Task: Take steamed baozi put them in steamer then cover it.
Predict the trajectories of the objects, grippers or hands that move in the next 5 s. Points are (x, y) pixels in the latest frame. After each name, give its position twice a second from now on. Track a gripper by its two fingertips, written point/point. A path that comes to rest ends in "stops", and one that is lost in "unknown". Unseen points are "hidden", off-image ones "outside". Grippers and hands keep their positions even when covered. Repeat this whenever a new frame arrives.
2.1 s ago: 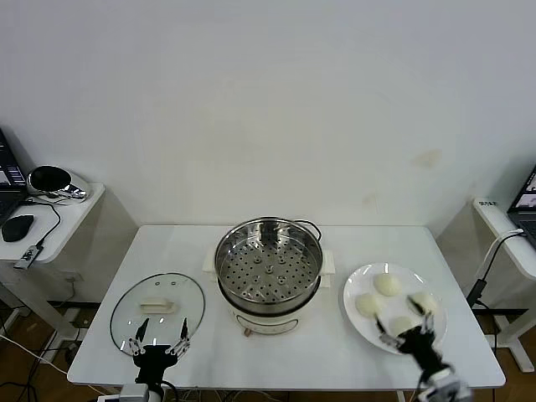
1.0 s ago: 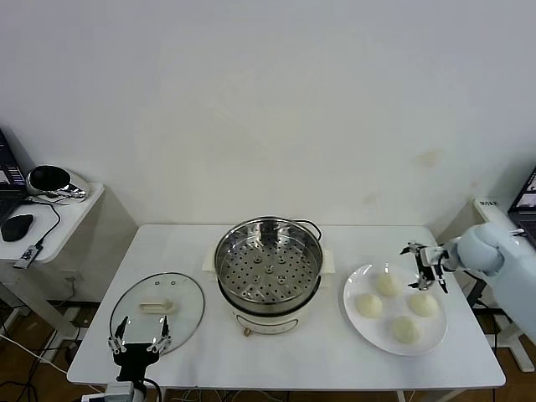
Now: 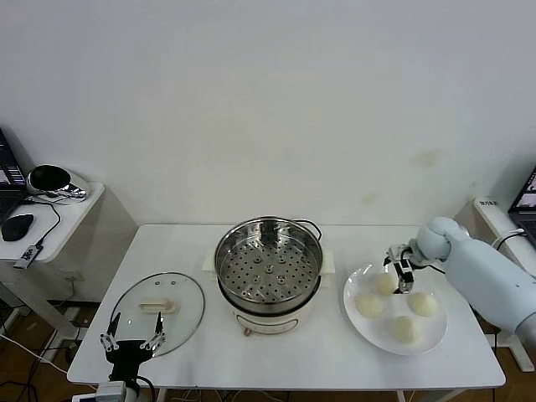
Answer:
white baozi: (387, 284) (387, 284) (387, 276) (375, 226) (313, 209) (267, 228) (262, 241) stops
robot's left gripper: (121, 313)/(160, 313) (120, 313)/(160, 312) (120, 311)/(160, 311) (120, 306)/(160, 306) (113, 300)/(154, 300) (104, 300)/(146, 299) (104, 300)/(146, 298) (102, 298)/(145, 296) (104, 295)/(147, 293) (100, 292)/(143, 291) (96, 295)/(139, 294)
robot's right gripper: (387, 269)/(395, 295) (388, 276)/(394, 295) (390, 264)/(396, 282) (362, 206)/(370, 225) (284, 201)/(299, 218) (257, 230)/(277, 240) (258, 238)/(278, 244) (259, 227)/(288, 238) (326, 219)/(345, 246) (381, 261)/(394, 292) (387, 285)/(396, 315)

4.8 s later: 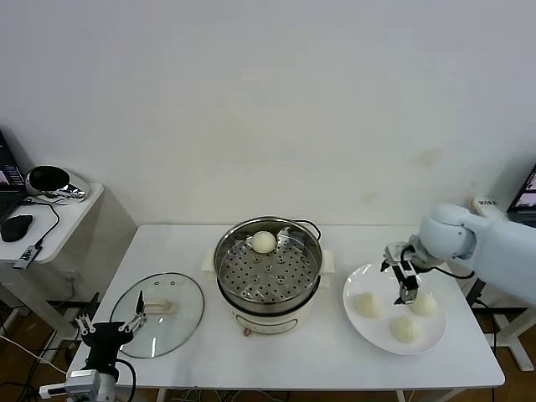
white baozi: (368, 305) (368, 305) (367, 305) (369, 301) (370, 279) (333, 236) (276, 246) (245, 256) (238, 262) stops
robot's right gripper: (387, 277)/(397, 308) (381, 290)/(389, 320) (372, 293)/(378, 319) (371, 295)/(375, 314) (377, 264)/(382, 282) (321, 223)/(325, 243) (266, 236)/(269, 255) (246, 250)/(247, 268) (246, 242)/(248, 271) (310, 228)/(319, 258) (386, 262)/(400, 293)

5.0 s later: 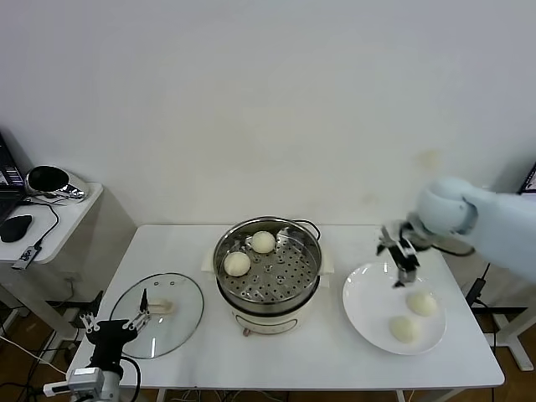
white baozi: (405, 329) (405, 329) (405, 329) (397, 299) (389, 269) (359, 252) (296, 257) (267, 275) (269, 288) stops
robot's left gripper: (102, 291)/(145, 290) (102, 293)/(145, 291) (101, 293)/(144, 291) (101, 293)/(144, 291) (99, 291)/(143, 289) (95, 290)/(138, 287) (88, 290)/(133, 286) (84, 290)/(129, 286) (85, 290)/(130, 286) (86, 286)/(131, 282) (96, 282)/(140, 280)
robot's right gripper: (386, 262)/(400, 293) (404, 300)/(418, 332) (407, 315)/(420, 347) (404, 318)/(412, 340) (403, 286)/(410, 307) (349, 215)/(356, 236) (274, 238)/(291, 255) (258, 273)/(281, 281) (258, 286)/(285, 292) (261, 258)/(294, 270) (337, 233)/(358, 262)

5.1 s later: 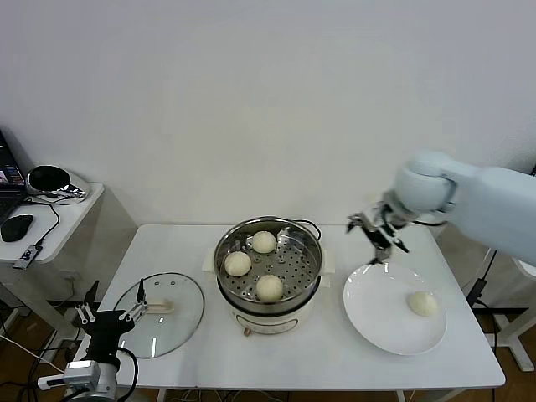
white baozi: (422, 303) (422, 303) (422, 303) (422, 303) (418, 291) (394, 262) (330, 247) (291, 241) (288, 249) (286, 258) (286, 258)
robot's right gripper: (355, 236)/(373, 266) (414, 266)/(425, 297) (429, 284)/(438, 313) (422, 292)/(429, 317) (421, 288)/(427, 308) (395, 246)/(402, 268) (325, 219)/(330, 241) (290, 237)/(294, 259) (291, 246)/(294, 270) (298, 231)/(303, 260) (301, 223)/(298, 256)

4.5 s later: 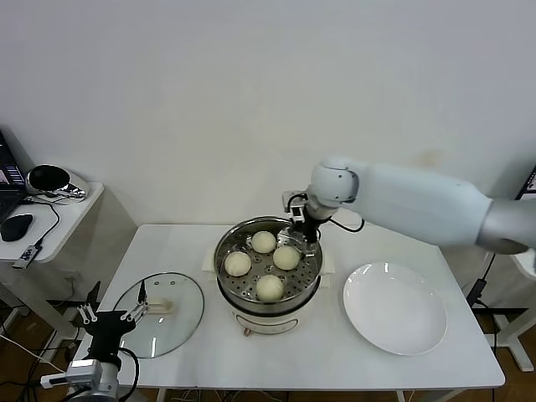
robot's left gripper: (100, 282)/(143, 281) (99, 284)/(142, 282) (101, 285)/(144, 285) (95, 281)/(132, 293) (121, 283)/(131, 304) (140, 282)/(142, 303) (145, 285)/(146, 306) (154, 285)/(155, 306) (160, 281)/(161, 301) (163, 277)/(165, 295) (162, 284)/(163, 291)
robot's right gripper: (298, 231)/(303, 260) (301, 223)/(298, 256) (315, 202)/(294, 231) (399, 241)/(364, 254) (477, 272)/(433, 272) (515, 293)/(467, 288) (524, 300)/(475, 293) (524, 303)/(475, 295) (523, 305)/(474, 298) (518, 305)/(470, 298) (518, 305)/(470, 298)

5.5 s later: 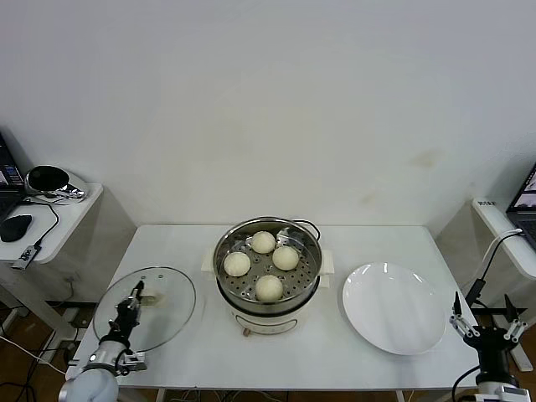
glass lid with cream handle: (145, 309) (144, 282) (165, 258) (220, 247) (247, 250) (255, 253) (262, 257) (267, 260) stops
robot's left gripper: (148, 282)/(148, 284) (112, 256)/(113, 258) (150, 227)/(151, 229) (214, 215)/(215, 217) (246, 218)/(246, 220) (264, 223)/(264, 226) (267, 227)/(267, 229) (269, 227)/(269, 231) (258, 226)/(262, 245) (202, 250)/(229, 272) (139, 312)/(181, 315)
robot's right gripper: (512, 300)/(465, 295) (497, 298)/(451, 294) (478, 296)/(434, 294) (467, 296)/(424, 295) (462, 297)/(420, 296) (459, 298)/(417, 298) (456, 299)/(415, 299) (454, 299)/(413, 299) (456, 301)/(415, 301) (443, 301)/(403, 303) (423, 309)/(385, 313)

